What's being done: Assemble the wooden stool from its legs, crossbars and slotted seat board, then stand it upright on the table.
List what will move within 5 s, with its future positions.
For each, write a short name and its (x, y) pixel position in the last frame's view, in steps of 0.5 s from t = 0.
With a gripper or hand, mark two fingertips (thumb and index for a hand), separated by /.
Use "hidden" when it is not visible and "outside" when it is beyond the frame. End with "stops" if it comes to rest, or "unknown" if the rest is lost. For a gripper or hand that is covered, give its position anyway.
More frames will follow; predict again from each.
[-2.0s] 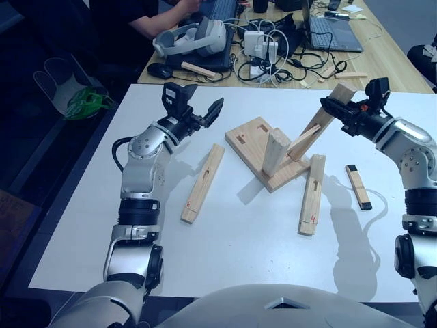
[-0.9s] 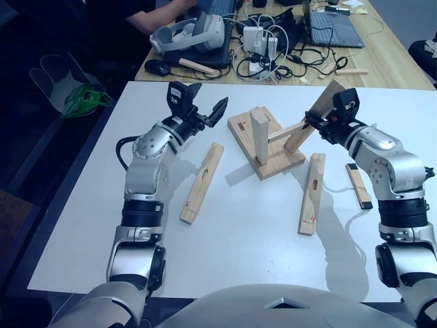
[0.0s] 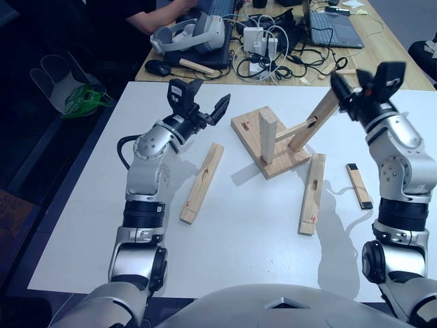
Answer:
slotted wooden seat board: (270, 142) (270, 142) (270, 142) (270, 142) (273, 140) (288, 148) (299, 166) (294, 171) stops
wooden leg: (321, 115) (321, 115) (321, 116) (322, 116) (325, 109) (326, 99) (300, 102) (267, 109) (266, 111) stops
wooden leg: (268, 138) (268, 138) (268, 139) (268, 139) (287, 136) (338, 132) (355, 120) (328, 107) (327, 108) stops
black-tipped wooden crossbar: (293, 131) (293, 131) (293, 131) (293, 131) (305, 125) (333, 116) (328, 115) (298, 114) (297, 115) stops
wooden leg marked 4: (312, 195) (312, 195) (312, 195) (312, 195) (312, 195) (317, 196) (328, 201) (336, 206) stops
left gripper: (203, 80)/(230, 94) (195, 68)/(224, 81) (186, 56)/(219, 69) (103, 39)/(134, 41) (54, 37)/(80, 33) (70, 52)/(98, 51) (69, 51)/(106, 53) (68, 50)/(110, 52) (69, 53)/(114, 54) (71, 58)/(116, 57) (71, 58)/(116, 59)
right gripper: (333, 72)/(358, 69) (312, 69)/(328, 67) (291, 95)/(300, 93) (231, 116)/(238, 113) (227, 101)/(237, 96) (302, 90)/(316, 84) (305, 77)/(317, 71) (317, 84)/(333, 80) (379, 175)/(403, 173) (365, 219)/(386, 218) (359, 200)/(367, 198)
human hand: (192, 0)/(197, 4) (193, 0)/(198, 4) (194, 1)/(199, 5) (194, 1)/(199, 4) (194, 0)/(200, 3) (194, 0)/(199, 3) (192, 0)/(197, 2) (192, 0)/(198, 2) (194, 1)/(200, 2) (198, 1)/(204, 4) (199, 0)/(207, 2)

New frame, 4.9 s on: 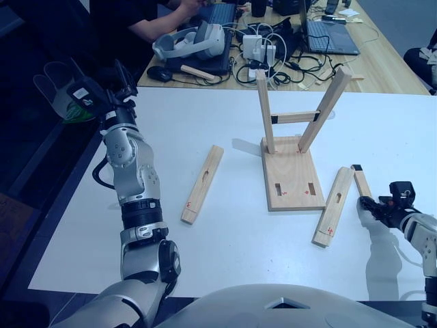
black-tipped wooden crossbar: (363, 187) (364, 191) (414, 15) (266, 24) (302, 3) (277, 25) (265, 36) (248, 50) (194, 109) (199, 153) (196, 158)
left gripper: (71, 58)/(116, 59) (71, 56)/(114, 59) (85, 0)/(123, 0) (229, 0)/(266, 0) (239, 0)/(273, 0) (246, 0)/(271, 0) (247, 0)/(264, 0) (231, 13)/(242, 14) (178, 75)/(187, 80) (188, 125)/(196, 130) (188, 133)/(196, 137)
right gripper: (359, 198)/(367, 197) (359, 208)/(365, 204) (403, 38)/(420, 33) (267, 65)/(287, 46) (294, 20)/(316, 4) (277, 55)/(296, 40) (270, 73)/(288, 55) (276, 94)/(297, 71) (306, 163)/(330, 136) (309, 160)/(337, 134) (308, 159)/(337, 133)

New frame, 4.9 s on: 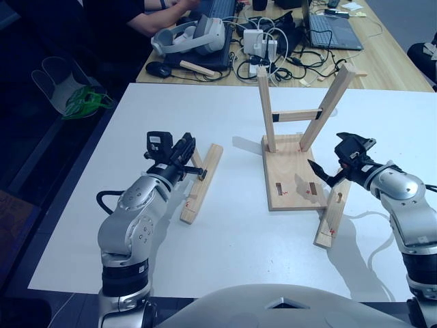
black-tipped wooden crossbar: (196, 159) (197, 154) (197, 155) (197, 155) (197, 154) (202, 158) (226, 177) (236, 185) (236, 185) (224, 176) (208, 91)
wooden leg marked 3: (202, 183) (201, 178) (198, 176) (198, 176) (198, 176) (199, 176) (207, 178) (210, 178) (210, 178) (201, 167) (180, 89)
left gripper: (188, 133)/(195, 138) (189, 130)/(197, 135) (193, 134)/(199, 139) (197, 119)/(204, 122) (201, 104)/(208, 105) (164, 120)/(173, 123) (204, 131)/(213, 138) (225, 146)/(234, 155) (224, 154)/(233, 163) (216, 143)/(224, 150) (183, 55)/(190, 58)
right gripper: (307, 159)/(336, 134) (310, 156)/(340, 131) (310, 154)/(341, 129) (310, 152)/(341, 128) (309, 150)/(341, 128) (311, 149)/(344, 128) (311, 149)/(344, 130) (308, 148)/(342, 131) (305, 148)/(339, 131) (301, 153)/(332, 134) (279, 176)/(298, 150)

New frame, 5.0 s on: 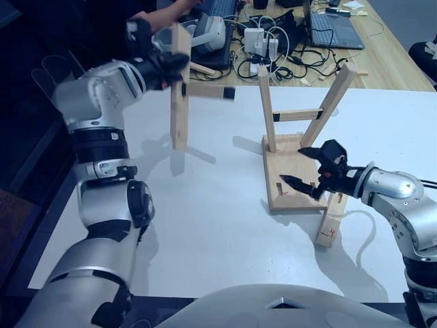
slotted wooden seat board: (294, 172) (294, 172) (290, 171) (285, 170) (272, 159) (273, 160) (272, 159) (271, 159) (265, 159) stops
wooden leg: (267, 110) (267, 110) (270, 107) (267, 106) (262, 94) (264, 93) (265, 92) (265, 91) (262, 91) stops
wooden leg: (328, 108) (328, 108) (330, 109) (329, 110) (320, 104) (321, 104) (322, 105) (322, 107) (315, 107) stops
black-tipped wooden crossbar: (298, 115) (298, 115) (300, 114) (298, 114) (290, 105) (292, 104) (292, 105) (292, 106) (287, 105) stops
black-tipped wooden crossbar: (208, 91) (231, 41) (241, 31) (211, 22) (228, 63) (253, 116) (261, 131) (264, 136) (258, 147) stops
wooden leg marked 3: (180, 89) (199, 60) (202, 51) (172, 44) (188, 68) (218, 120) (227, 128) (231, 125) (227, 129) stops
left gripper: (183, 55)/(190, 58) (173, 16)/(183, 12) (176, 20)/(186, 18) (146, 20)/(153, 16) (169, 43)/(178, 41) (204, 95)/(213, 95) (215, 104)/(227, 105) (221, 102)/(234, 104) (215, 102)/(232, 108) (199, 55)/(232, 72) (180, 37)/(220, 47)
right gripper: (279, 176)/(298, 150) (212, 139)/(218, 128) (226, 102)/(229, 99) (278, 175)/(282, 171) (270, 176)/(274, 172) (318, 149)/(321, 145) (329, 142)/(332, 138) (330, 139)/(333, 136) (334, 139)/(337, 135) (338, 138)/(341, 134) (344, 185)/(347, 180)

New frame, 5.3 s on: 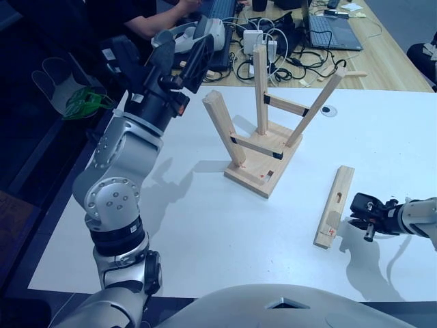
wooden leg marked 4: (335, 206) (335, 206) (335, 206) (336, 202) (336, 198) (331, 117) (315, 8) (281, 0) (272, 2) (267, 14) (276, 31)
left gripper: (167, 31)/(210, 34) (177, 43)/(218, 44) (187, 56)/(226, 55) (187, 57)/(225, 55) (187, 58)/(224, 56) (225, 34)/(265, 37) (275, 3)/(316, 17) (271, 19)/(305, 37) (278, 26)/(300, 32) (280, 58)/(293, 76) (278, 99)/(282, 122)
right gripper: (348, 221)/(351, 215) (338, 204)/(342, 198) (328, 187)/(333, 180) (329, 187)/(334, 180) (329, 187)/(335, 180) (326, 107)/(335, 103) (313, 0)/(326, 0) (280, 0)/(294, 0) (285, 0)/(311, 0) (309, 0)/(343, 0) (319, 0)/(339, 0)

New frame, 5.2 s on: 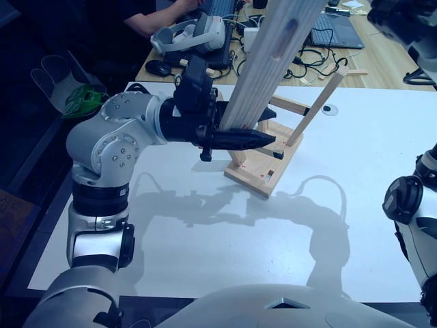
slotted wooden seat board: (265, 159) (265, 159) (265, 159) (272, 160) (279, 162) (285, 163) stops
wooden leg: (262, 91) (262, 91) (262, 91) (258, 97) (255, 102) (252, 108) (252, 108) (252, 108) (251, 112) (249, 113) (247, 113)
wooden leg: (315, 107) (315, 107) (315, 107) (312, 103) (309, 99) (305, 95) (305, 95) (305, 95) (301, 97) (297, 96) (294, 95)
black-tipped wooden crossbar: (287, 105) (287, 105) (287, 105) (284, 106) (282, 107) (280, 108) (280, 108) (280, 108) (278, 110) (275, 110) (273, 109)
black-tipped wooden crossbar: (257, 146) (257, 146) (257, 146) (277, 149) (297, 152) (317, 155) (317, 155) (317, 155) (319, 154) stops
wooden leg marked 3: (225, 129) (225, 129) (225, 129) (245, 140) (265, 150) (285, 161) (285, 161) (285, 161) (289, 162) (292, 160) (294, 159)
wooden leg marked 4: (281, 38) (288, 38) hidden hidden hidden (356, 138) (363, 136) (363, 141) (355, 141) (349, 137) (345, 133)
left gripper: (277, 115)/(276, 139) (284, 114)/(283, 142) (188, 0)/(215, 0) (201, 40)/(228, 46) (214, 79)/(241, 92) (227, 119)/(255, 138) (228, 117)/(256, 136) (228, 117)/(256, 135) (229, 117)/(257, 135) (230, 116)/(259, 134) (231, 115)/(261, 133)
right gripper: (321, 0)/(335, 0) (318, 0)/(328, 0) outside outside outside (367, 120)/(375, 116) (373, 115)/(382, 112) (376, 122)/(384, 119) (362, 123)/(371, 120) (346, 130)/(355, 127) (337, 135)/(345, 131)

